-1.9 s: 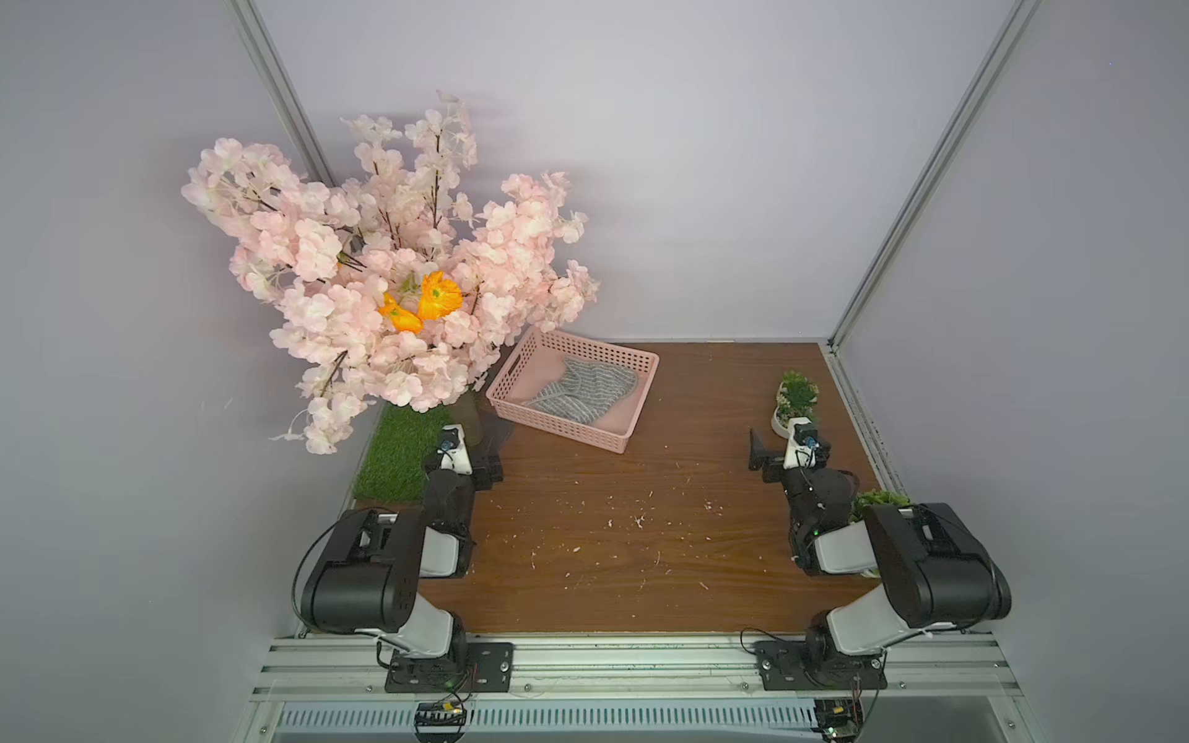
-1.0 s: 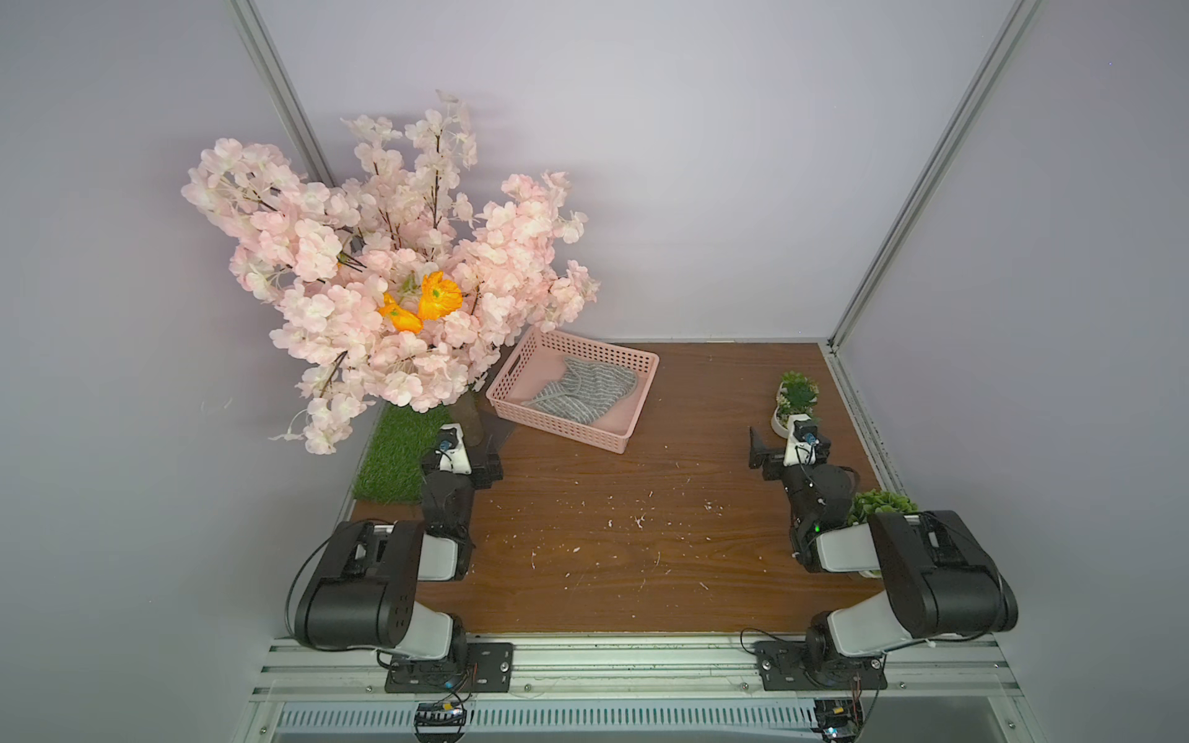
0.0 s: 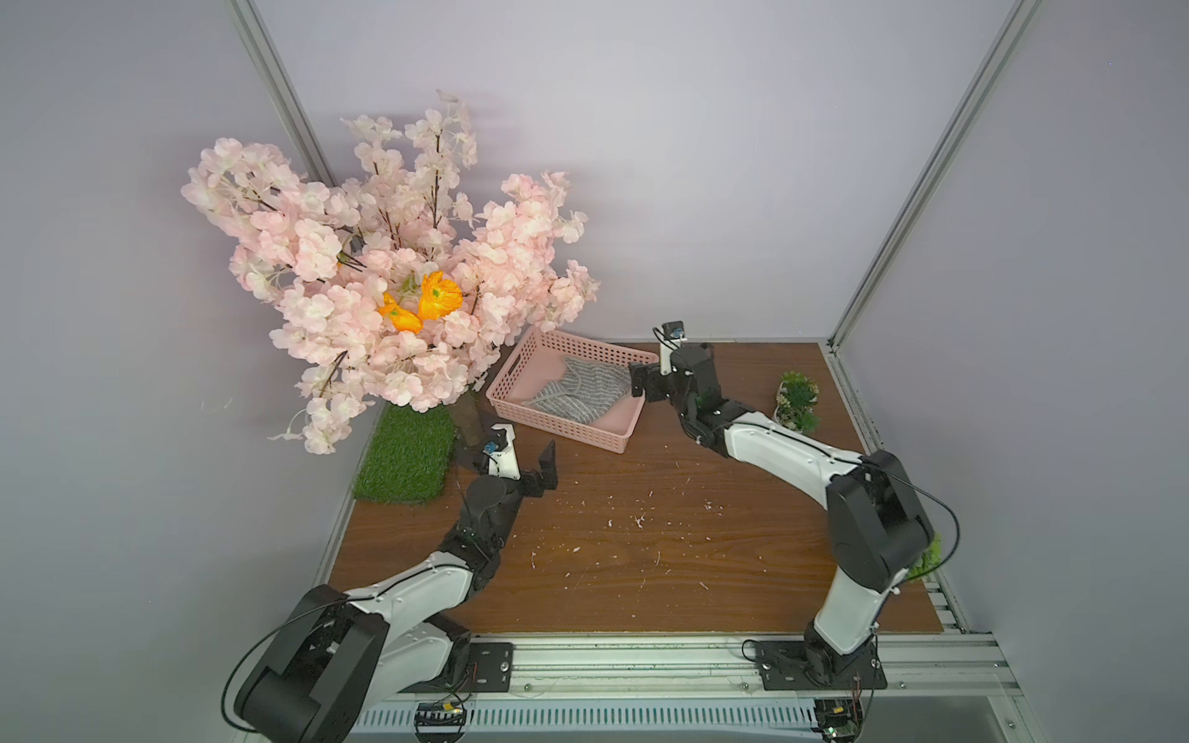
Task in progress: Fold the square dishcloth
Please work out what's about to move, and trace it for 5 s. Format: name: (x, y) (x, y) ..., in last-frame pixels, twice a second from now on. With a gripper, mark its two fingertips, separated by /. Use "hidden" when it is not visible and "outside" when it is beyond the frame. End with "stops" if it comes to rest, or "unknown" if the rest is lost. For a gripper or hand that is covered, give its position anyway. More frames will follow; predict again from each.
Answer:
grey striped dishcloth: (583, 390) (583, 390) (583, 390) (582, 390) (606, 376) (623, 382) (628, 418) (633, 454) (646, 476) (662, 488) (672, 496)
robot's left gripper: (507, 440)/(552, 442) (513, 445)/(556, 445) (525, 443)/(567, 444) (547, 445)/(588, 448) (571, 444)/(597, 448) (589, 429)/(609, 432) (595, 418)/(617, 422) (571, 429)/(596, 428) (567, 446)/(594, 446) (610, 478)/(633, 487) (605, 499)/(613, 502)
robot's right gripper: (631, 364)/(672, 359) (581, 370)/(611, 364) (586, 387)/(617, 381) (596, 393)/(616, 390) (606, 377)/(606, 377) (637, 321)/(637, 321) (665, 365)/(665, 365) (642, 411)/(642, 411) (694, 482)/(719, 486) (725, 472)/(751, 483) (733, 471)/(751, 478)

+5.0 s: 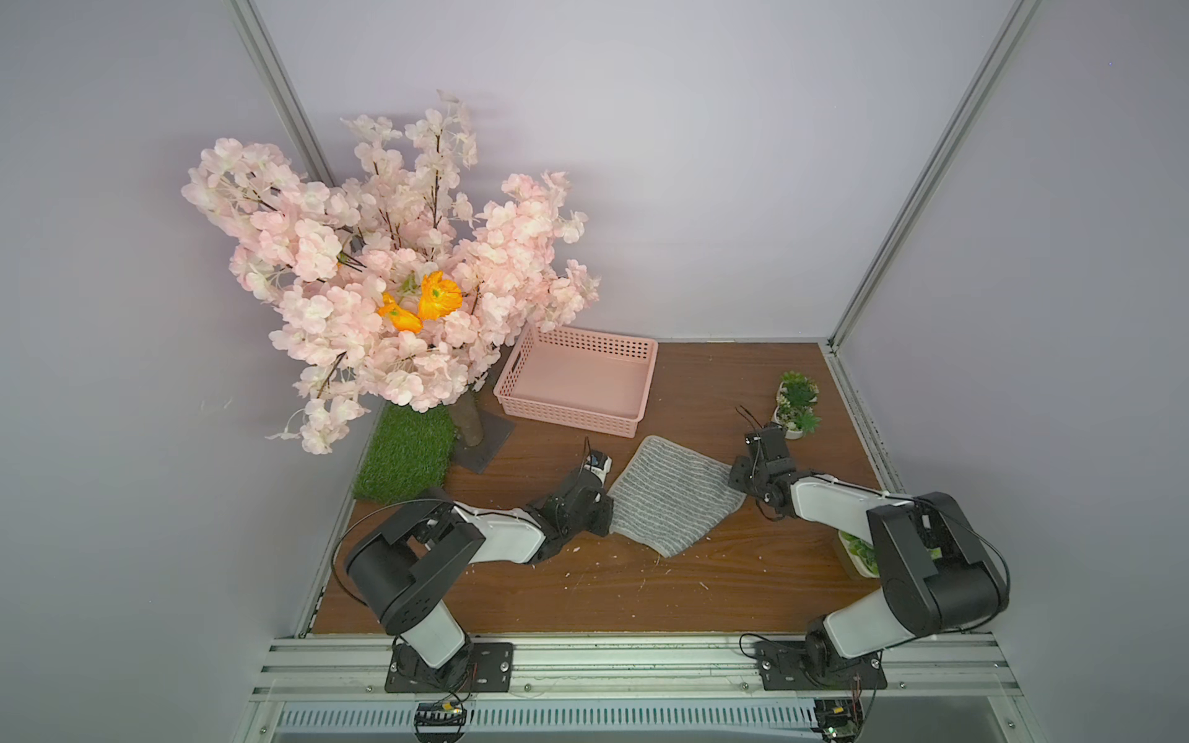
grey striped dishcloth: (672, 496) (665, 498) (663, 498) (666, 499) (668, 501) (669, 497) (678, 456) (695, 456) (709, 487) (679, 490) (662, 489)
robot's left gripper: (605, 499)/(613, 502) (590, 513)/(611, 520) (611, 448)/(632, 452) (619, 451)/(639, 456) (629, 453)/(629, 453) (614, 455)/(614, 455) (613, 435)/(613, 435) (617, 429)/(617, 429) (632, 457)/(632, 457) (613, 452)/(613, 452) (607, 439)/(607, 439)
robot's right gripper: (733, 471)/(751, 478) (722, 450)/(723, 450) (707, 438)/(707, 438) (707, 442)/(707, 442) (712, 438)/(712, 438) (722, 425)/(722, 425) (737, 403)/(737, 403) (764, 400)/(764, 400) (781, 435)/(781, 435) (730, 435)/(730, 435) (713, 424)/(713, 424)

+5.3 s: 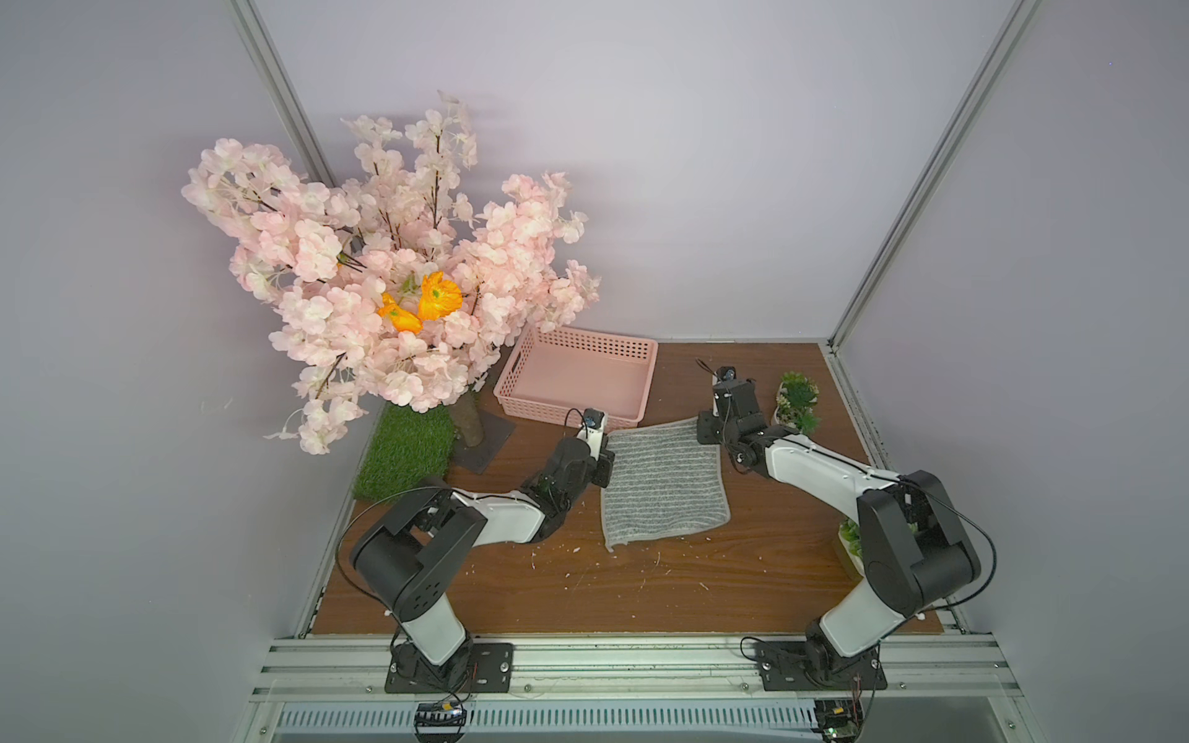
robot's right gripper: (710, 417)/(710, 417) (704, 414)/(704, 414) (694, 435)/(709, 434) (688, 409)/(705, 409) (690, 418)/(706, 418) (690, 419)/(706, 419) (690, 420)/(705, 420) (689, 427)/(703, 427) (695, 423)/(695, 423) (703, 424)/(703, 424) (706, 424)/(706, 424)

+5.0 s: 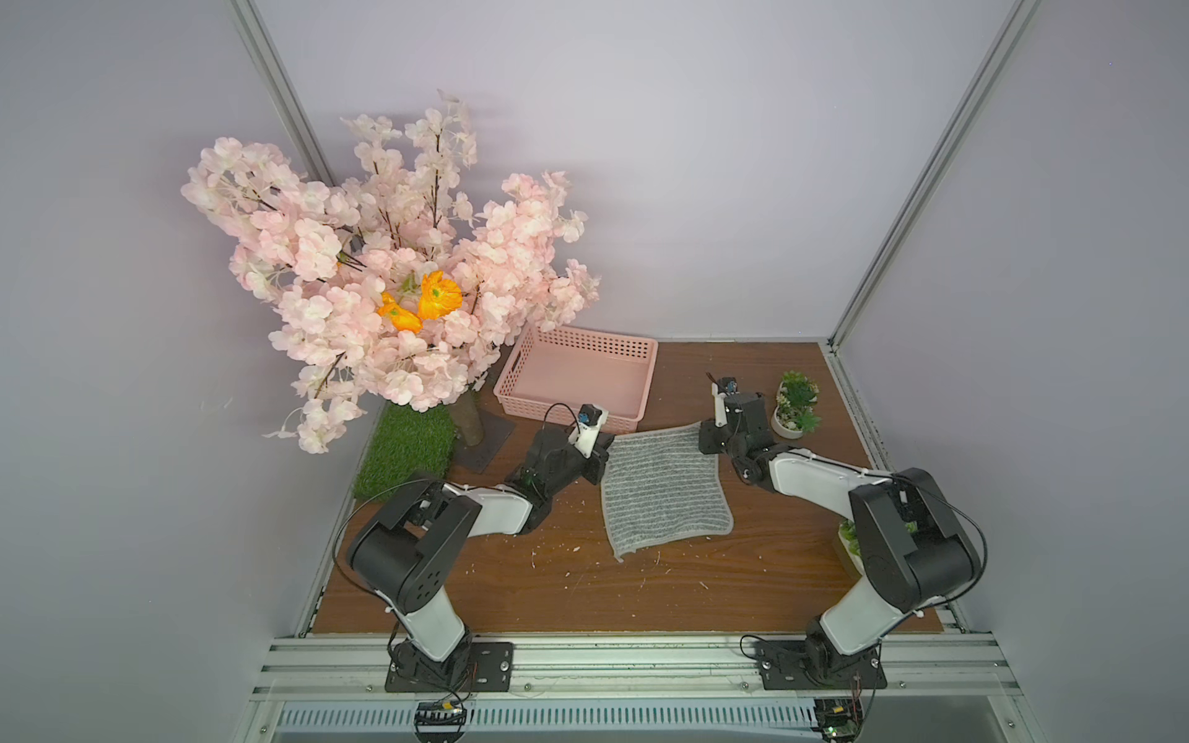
grey striped dishcloth: (663, 490) (663, 503) (665, 511) (667, 518) (667, 518) (667, 518) (666, 519) (665, 520) (666, 520) (669, 520) (675, 520)
robot's left gripper: (612, 436)/(612, 436) (614, 467)/(614, 467) (621, 503)/(621, 503) (623, 519)/(623, 519) (623, 527)/(626, 531) (630, 540)/(635, 548) (609, 502)/(628, 510) (597, 532)/(614, 533) (607, 539)/(619, 541) (622, 542)/(622, 542) (632, 549)/(632, 549)
robot's right gripper: (706, 424)/(706, 424) (712, 453)/(714, 453) (716, 467)/(719, 467) (718, 490)/(723, 490) (722, 492)/(737, 495) (731, 484)/(743, 489) (725, 497)/(746, 507) (712, 515)/(731, 526) (714, 521)/(724, 527) (723, 516)/(724, 516) (729, 526)/(736, 529)

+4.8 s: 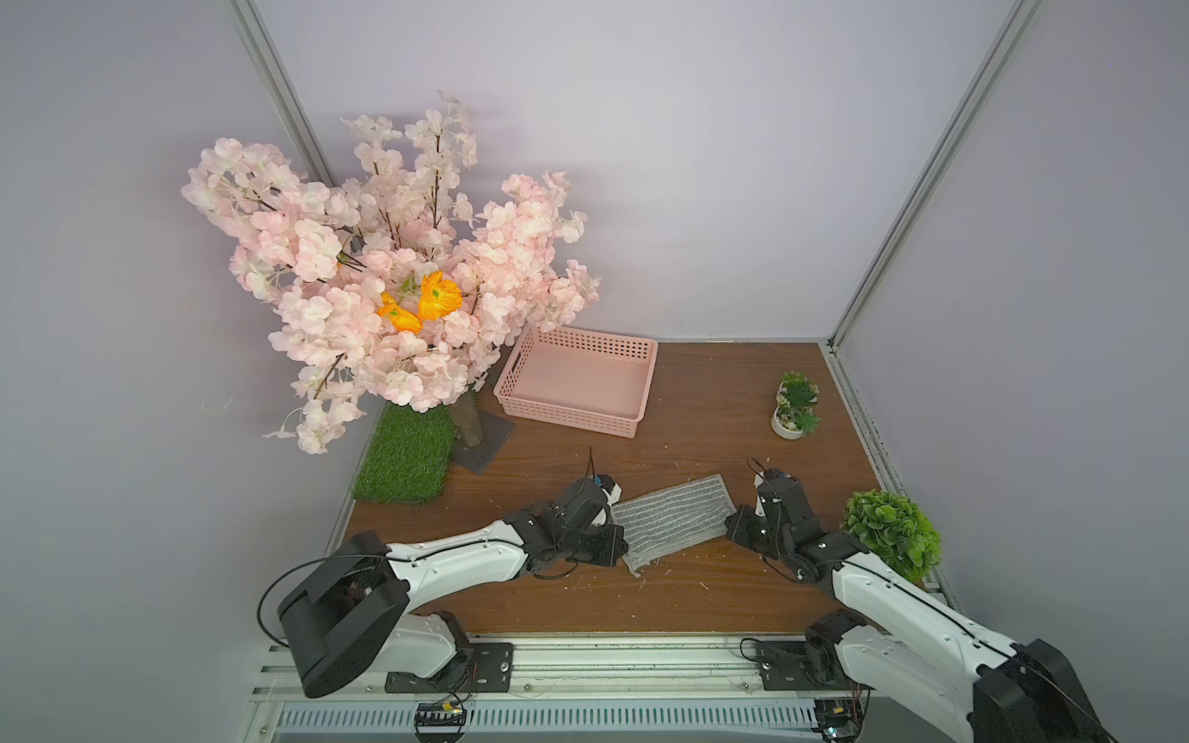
grey striped dishcloth: (672, 520) (679, 520) (681, 520) (665, 507) (652, 496) stops
robot's left gripper: (628, 548)/(628, 548) (648, 521)/(648, 521) (638, 534)/(638, 534) (613, 515)/(613, 515) (606, 501)/(606, 501) (619, 520)/(619, 520) (617, 520)/(617, 520) (622, 501)/(627, 503) (595, 491)/(607, 493) (580, 514)/(598, 514) (588, 512)/(596, 512)
robot's right gripper: (727, 522)/(728, 523) (731, 523)/(745, 529) (725, 488)/(739, 494) (686, 487)/(697, 491) (677, 466)/(688, 469) (685, 491)/(692, 493) (695, 491)/(705, 494) (695, 453)/(706, 456) (698, 470)/(712, 473) (706, 484)/(719, 486) (707, 480)/(720, 483)

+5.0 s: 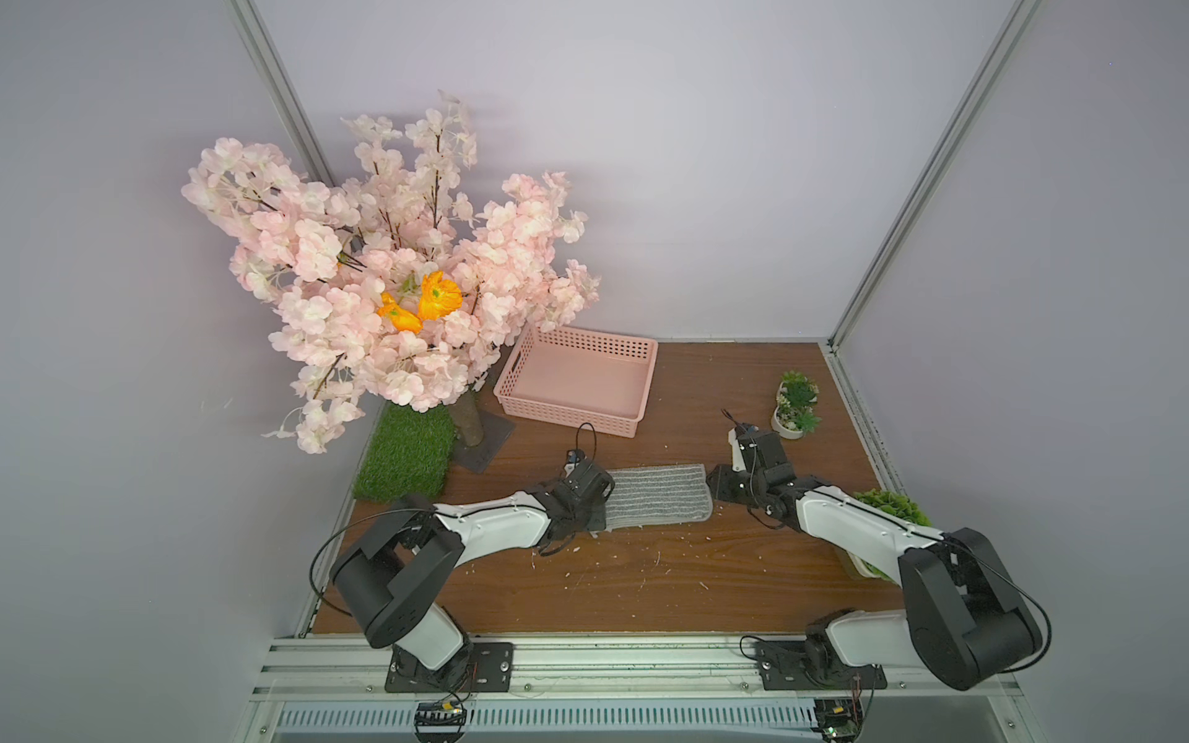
robot's left gripper: (589, 512)/(596, 512) (578, 511)/(578, 511) (581, 489)/(581, 489) (613, 475)/(613, 475) (655, 485)/(655, 485) (672, 487)/(672, 487) (678, 490)/(678, 490) (688, 489)/(688, 489) (687, 493)/(694, 495) (690, 476)/(704, 480) (674, 481)/(682, 483)
robot's right gripper: (707, 480)/(720, 482) (705, 489)/(718, 492) (683, 499)/(694, 502) (688, 498)/(693, 499) (688, 495)/(688, 495) (687, 494)/(687, 494) (686, 494)/(686, 494) (686, 494)/(686, 494) (687, 495)/(688, 495) (695, 488)/(699, 489) (694, 466)/(700, 467)

